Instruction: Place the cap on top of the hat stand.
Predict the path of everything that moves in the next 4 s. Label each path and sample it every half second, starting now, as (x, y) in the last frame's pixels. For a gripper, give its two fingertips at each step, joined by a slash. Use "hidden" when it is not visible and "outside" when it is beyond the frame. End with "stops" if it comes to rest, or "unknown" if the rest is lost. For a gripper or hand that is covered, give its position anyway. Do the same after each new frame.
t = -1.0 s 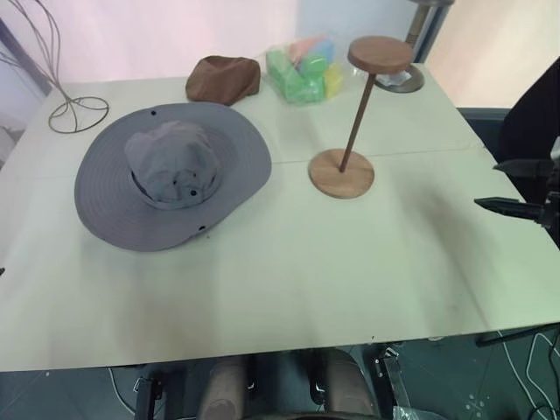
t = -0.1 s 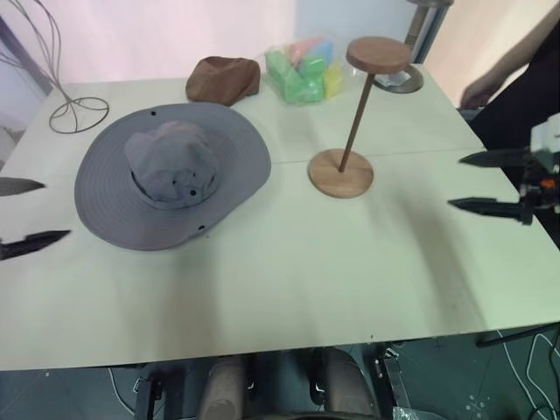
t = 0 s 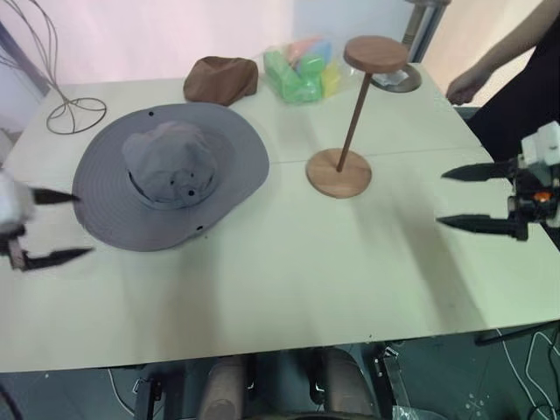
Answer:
grey wide-brimmed hat: (173, 173) (173, 173) (178, 171) (190, 144) (286, 99) (394, 67) (366, 115) (374, 114) (382, 122)
left gripper: (81, 199)/(95, 249) (144, 222)/(141, 265) (162, 194)/(159, 236) (165, 178)/(172, 188) (241, 119)/(242, 125) (331, 81)/(330, 86) (328, 108)/(326, 113) (312, 144)/(309, 150) (328, 139)/(318, 180)
right gripper: (441, 176)/(436, 220) (414, 178)/(415, 234) (423, 160)/(421, 219) (433, 153)/(428, 208) (477, 146)/(472, 199) (520, 151)/(522, 201) (547, 148)/(553, 196) (536, 153)/(543, 201) (528, 159)/(534, 205)

